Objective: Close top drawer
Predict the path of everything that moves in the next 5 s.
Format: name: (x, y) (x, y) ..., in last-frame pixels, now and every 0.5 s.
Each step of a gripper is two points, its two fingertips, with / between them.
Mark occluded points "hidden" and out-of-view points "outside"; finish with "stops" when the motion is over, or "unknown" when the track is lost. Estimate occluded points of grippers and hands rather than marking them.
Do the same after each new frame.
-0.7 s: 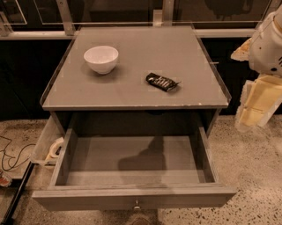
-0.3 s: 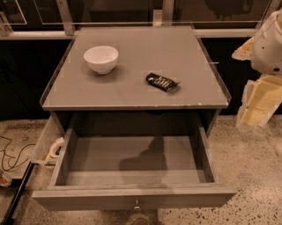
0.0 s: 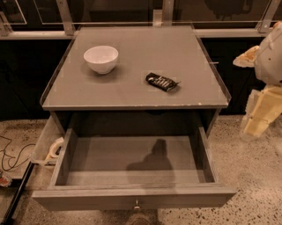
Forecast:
robot gripper with yellow fingers: (234, 63)/(246, 136) (231, 96)/(240, 162) (228, 127)/(233, 174) (225, 158)/(227, 179) (223, 170)/(223, 182) (217, 180)/(217, 189) (203, 198)/(203, 205) (191, 212)/(191, 219) (184, 214)/(185, 220) (181, 209)/(182, 215) (183, 199)/(183, 204)

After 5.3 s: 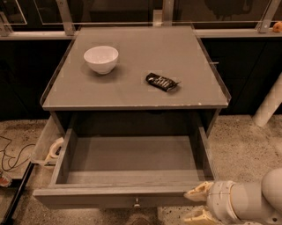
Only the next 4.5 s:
grey wooden drawer: (136, 160) (136, 146) (136, 142) (136, 140) (136, 138) (136, 132) (136, 128) (136, 126) (136, 126) (136, 119)
robot gripper with yellow fingers: (184, 195)/(184, 220) (191, 175)/(191, 223) (185, 168)/(180, 218) (180, 166)/(176, 183) (178, 166)/(177, 169) (177, 155)/(176, 159) (177, 150)/(176, 154) (178, 148)/(176, 155) (178, 145)/(174, 164) (184, 131)/(177, 178)

